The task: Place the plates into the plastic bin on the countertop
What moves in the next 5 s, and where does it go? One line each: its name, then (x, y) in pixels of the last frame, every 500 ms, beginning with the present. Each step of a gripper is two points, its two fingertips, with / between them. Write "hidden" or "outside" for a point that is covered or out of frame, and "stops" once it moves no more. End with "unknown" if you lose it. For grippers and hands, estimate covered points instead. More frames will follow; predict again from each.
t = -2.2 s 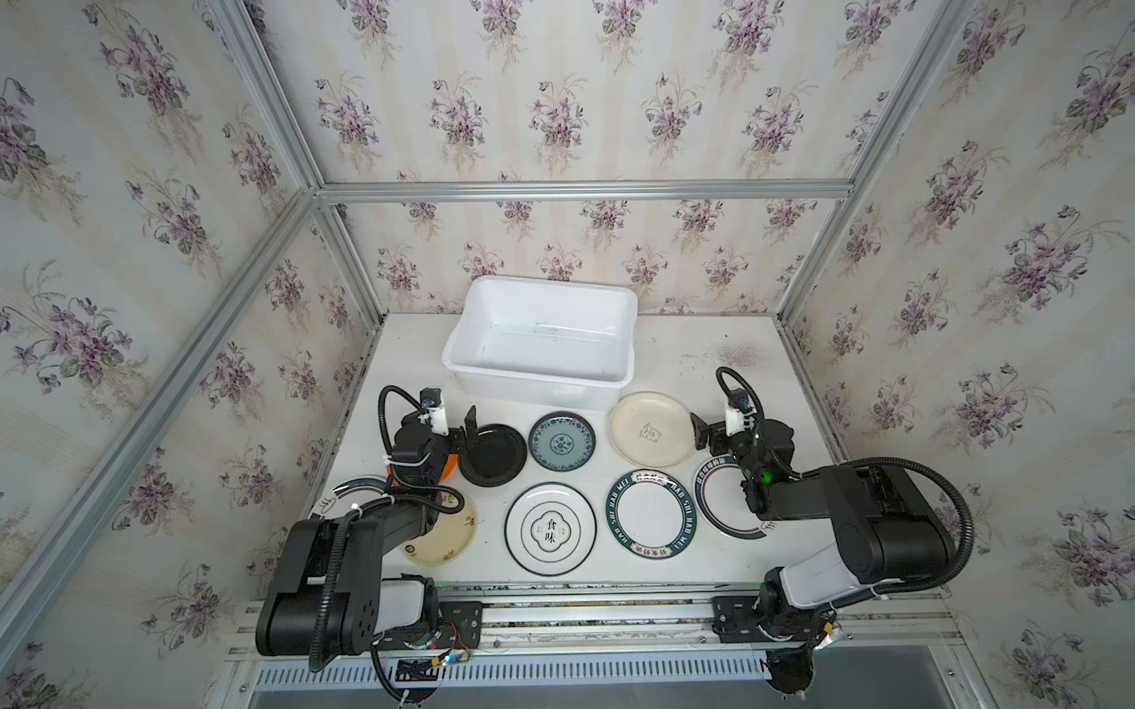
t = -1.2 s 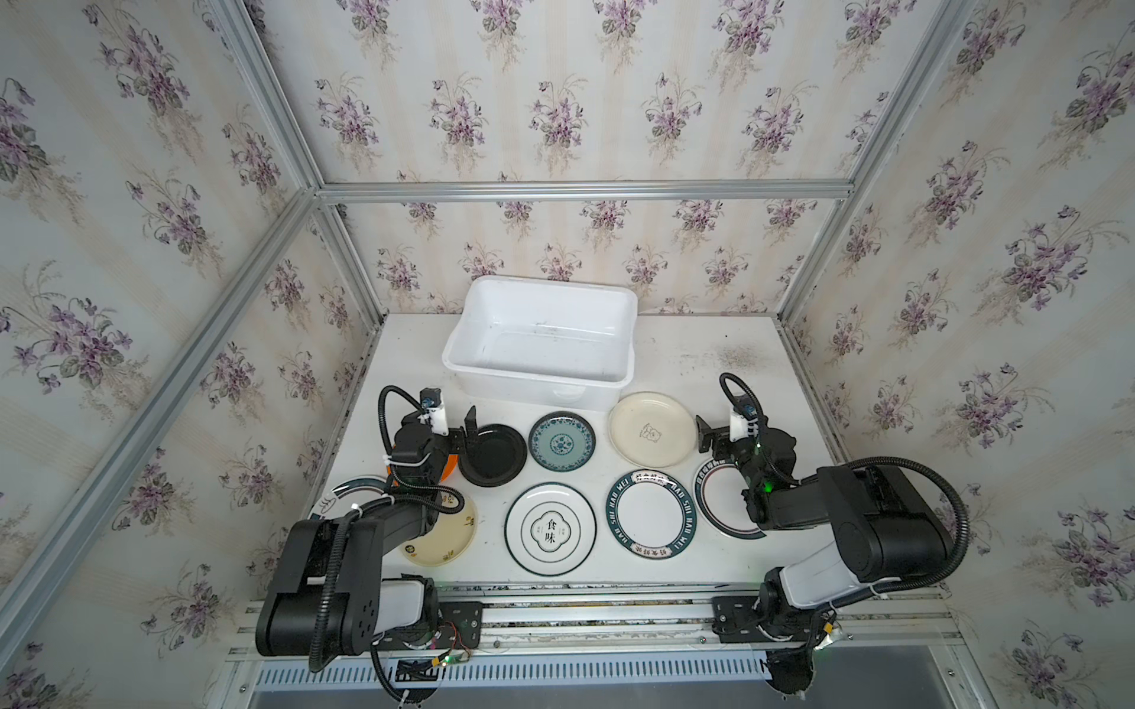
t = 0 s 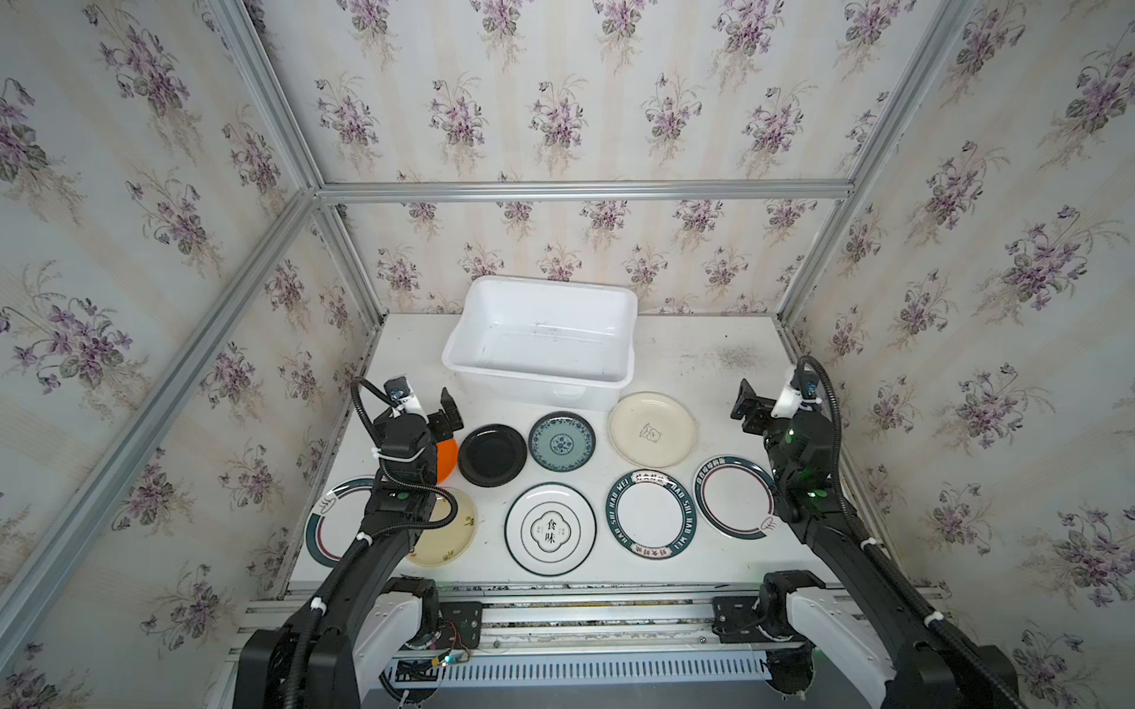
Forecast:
cream plate: (651, 429) (651, 429) (651, 429) (651, 429) (651, 429) (652, 429) (654, 429) (654, 429) (653, 429) (663, 424) (673, 409)
robot's left gripper: (398, 404)/(445, 391) (415, 424)/(463, 410) (437, 429)/(483, 418) (452, 429)/(497, 421) (455, 428)/(499, 420) (451, 430)/(496, 420) (451, 431)/(497, 422) (451, 431)/(496, 422) (450, 433)/(495, 424) (451, 431)/(496, 424) (471, 423)/(514, 416)
robot's right gripper: (743, 382)/(789, 391) (729, 429)/(772, 443) (692, 448)/(728, 459) (683, 435)/(707, 444) (680, 428)/(698, 436) (679, 428)/(692, 433) (681, 423)/(693, 428) (690, 430)/(703, 435) (689, 436)/(693, 438) (703, 430)/(705, 432) (733, 412)/(736, 413)

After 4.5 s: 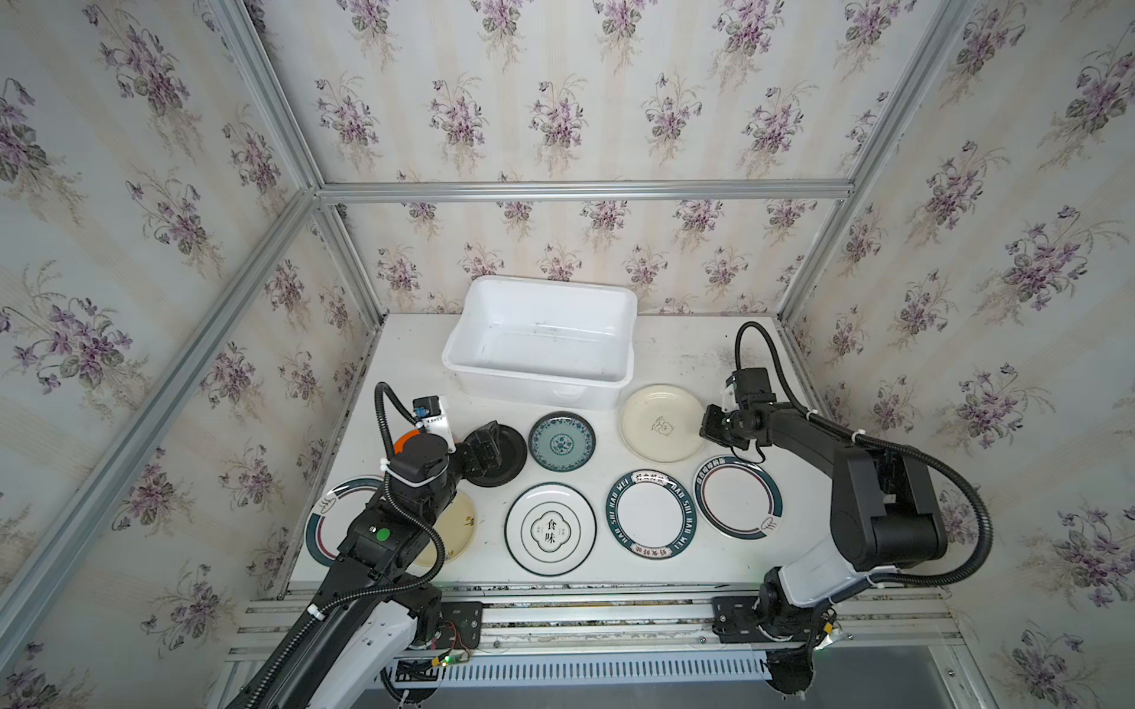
cream plate: (663, 424) (673, 409) (683, 395) (676, 395) (671, 394) (670, 393) (670, 393) (668, 391) (640, 355) (608, 319) (582, 312)
robot's left gripper: (451, 431)/(496, 424) (471, 423)/(514, 416) (523, 405)/(566, 405) (580, 396)/(622, 402) (607, 398)/(636, 404) (619, 395)/(633, 397) (622, 393)/(630, 394) (623, 389)/(627, 390) (616, 375)/(619, 376) (558, 318)/(561, 317) (537, 316)/(540, 316)
robot's right gripper: (703, 430)/(705, 431) (733, 412)/(736, 413) (730, 406)/(733, 407) (717, 409)/(719, 410) (710, 408)/(712, 409) (708, 408)/(710, 409) (709, 408)/(711, 409) (707, 407)/(709, 408) (696, 401)/(717, 409) (699, 406)/(724, 413) (700, 409)/(727, 417)

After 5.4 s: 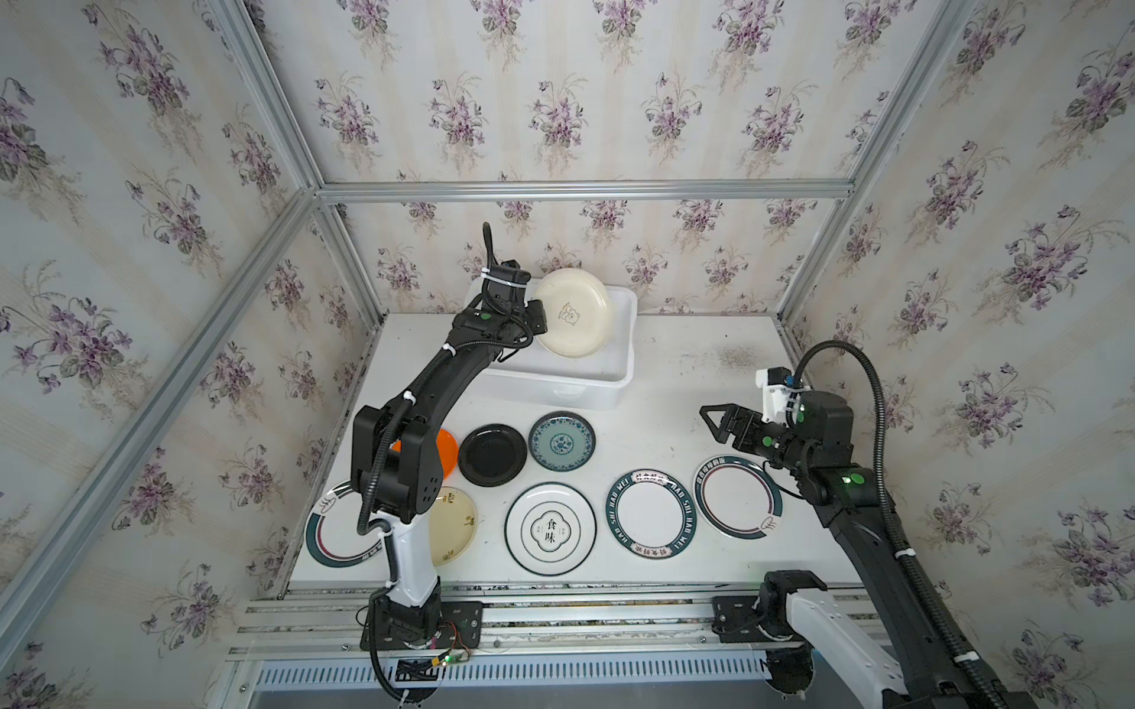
cream plate: (571, 312) (577, 330) (582, 343) (576, 350) (566, 355) (561, 360) (571, 360) stops
robot's left gripper: (533, 316)/(535, 315) (539, 329)/(542, 329) (549, 342)/(552, 342) (549, 345)/(561, 345) (543, 329)/(572, 330) (534, 320)/(575, 323) (512, 343)/(558, 346) (508, 375)/(554, 379) stops
robot's right gripper: (701, 410)/(728, 418) (699, 413)/(726, 422) (699, 413)/(726, 422) (700, 413)/(728, 423) (700, 419)/(729, 431) (718, 435)/(762, 454) (744, 450)/(793, 470) (732, 467)/(778, 485) (722, 472)/(768, 489) (714, 466)/(758, 483) (707, 452)/(748, 472)

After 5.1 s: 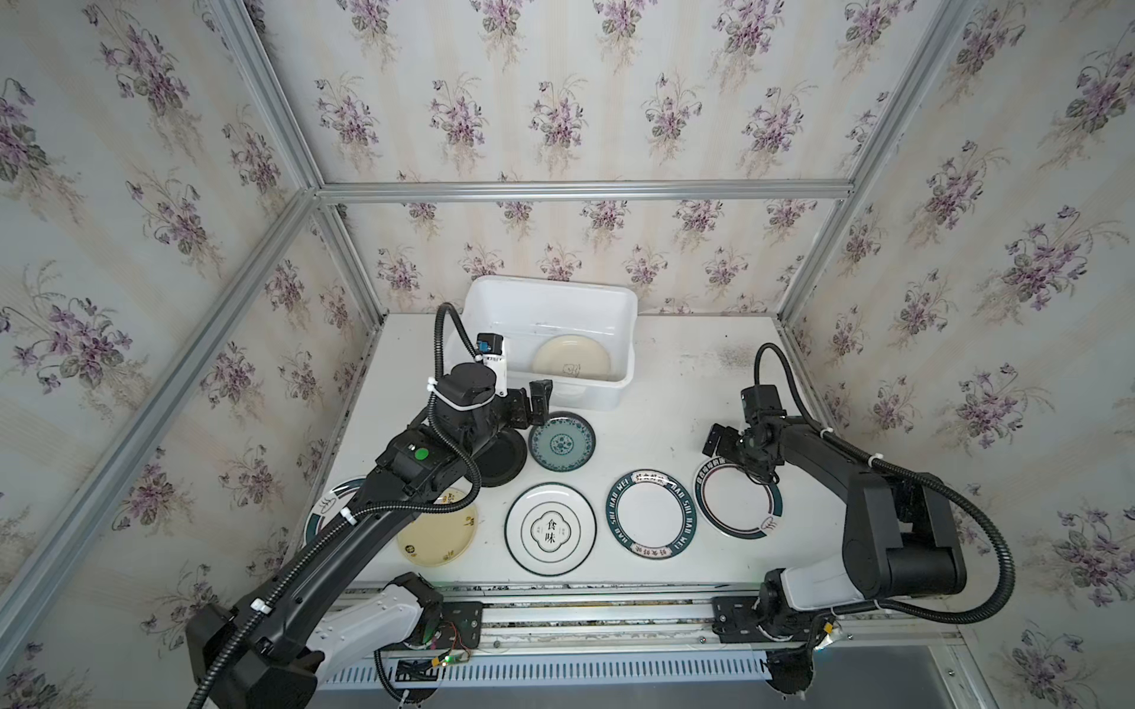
white plate with green and red rim: (738, 496) (747, 480) (750, 470) (744, 465) (728, 459) (719, 456) (713, 456) (713, 456) (713, 456) (713, 454) (707, 448)
robot's right gripper: (706, 450)/(746, 470) (695, 434)/(731, 456) (684, 425)/(718, 448) (679, 429)/(710, 452) (666, 430)/(695, 452) (649, 420)/(674, 440) (702, 422)/(736, 442) (723, 455)/(754, 481) (723, 467)/(747, 492) (726, 474)/(738, 490) (734, 475)/(738, 481)

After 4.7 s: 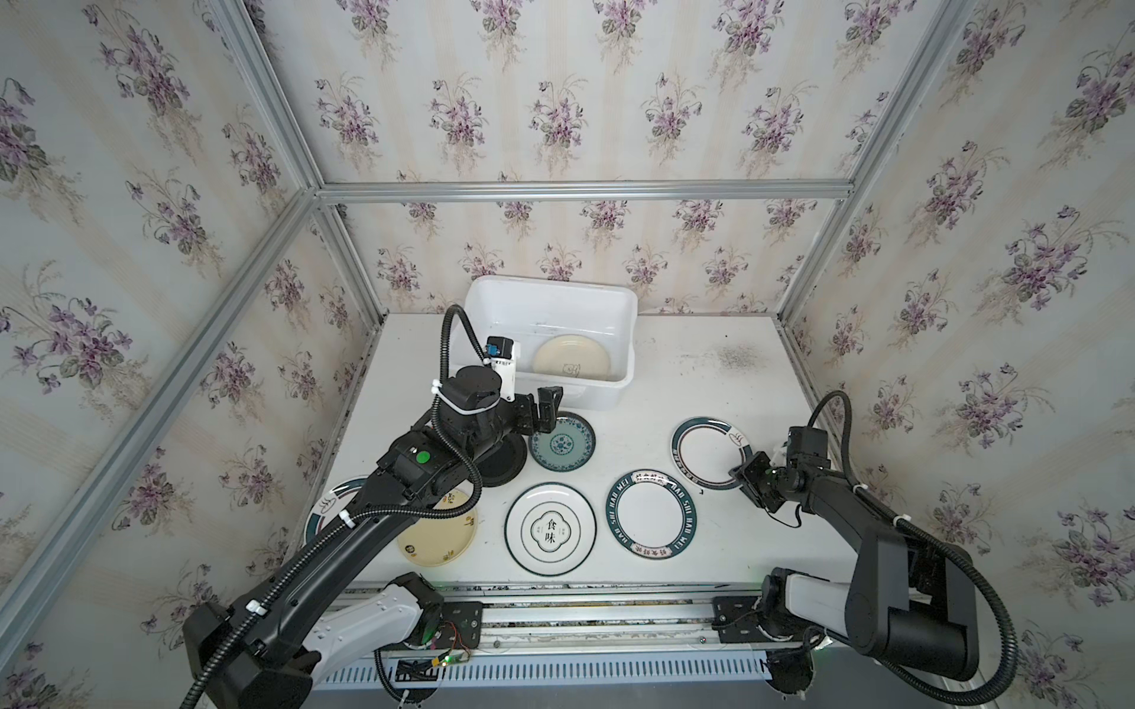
white plate with green and red rim: (713, 454) (704, 444) (705, 441) (705, 435) (702, 414) (699, 396) (698, 390) stops
robot's left gripper: (514, 384)/(561, 390) (516, 385)/(562, 390) (518, 385)/(564, 391) (528, 386)/(574, 393) (552, 387)/(597, 397) (591, 396)/(634, 408) (621, 394)/(663, 406) (636, 392)/(677, 402) (645, 394)/(681, 401) (655, 395)/(680, 399) (658, 395)/(676, 398)
robot's right gripper: (730, 472)/(740, 486) (731, 467)/(732, 469) (731, 463)/(733, 465) (735, 457)/(737, 459) (731, 440)/(732, 442) (728, 424)/(728, 426) stops

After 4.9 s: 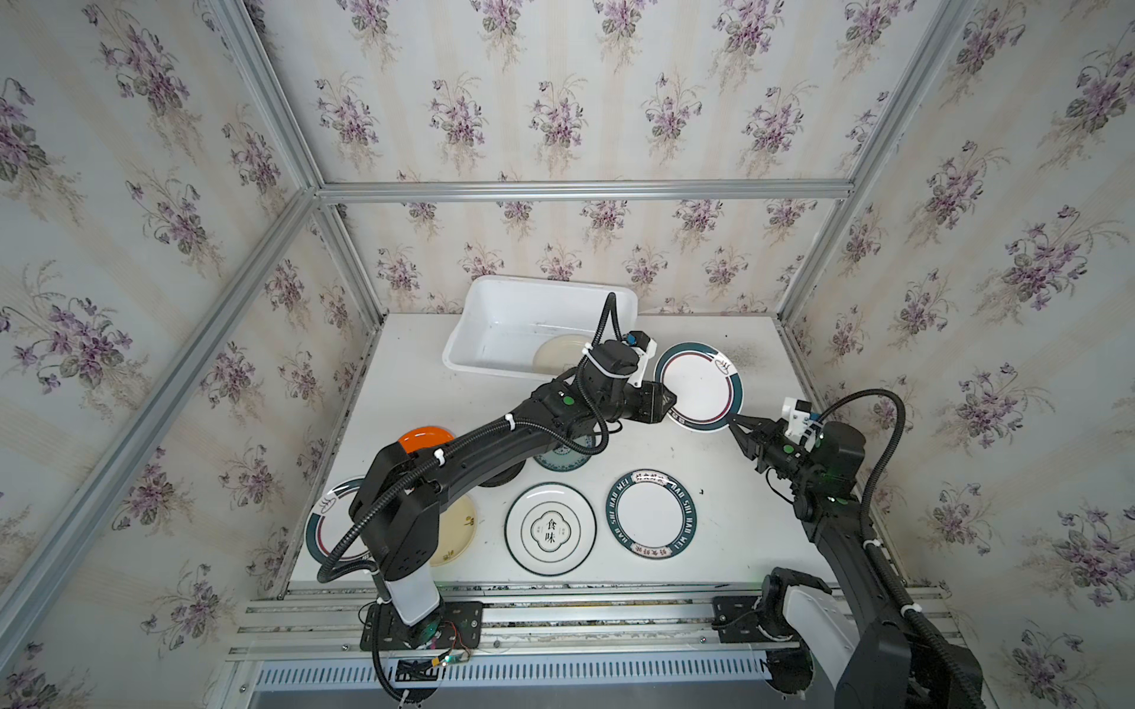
white plate with green and red rim: (699, 386) (702, 381) (696, 385) (695, 385) (695, 383) (697, 383) (701, 380) (693, 375) (676, 364) (620, 346) (569, 333)
robot's left gripper: (657, 396)/(677, 399) (659, 394)/(678, 397) (655, 392)/(677, 396) (655, 386)/(677, 389) (659, 388)/(675, 391) (663, 390)/(672, 391) (668, 387)/(672, 387) (669, 386)/(672, 387) (643, 367)/(645, 368) (580, 340)/(583, 340) (543, 340)/(546, 339)

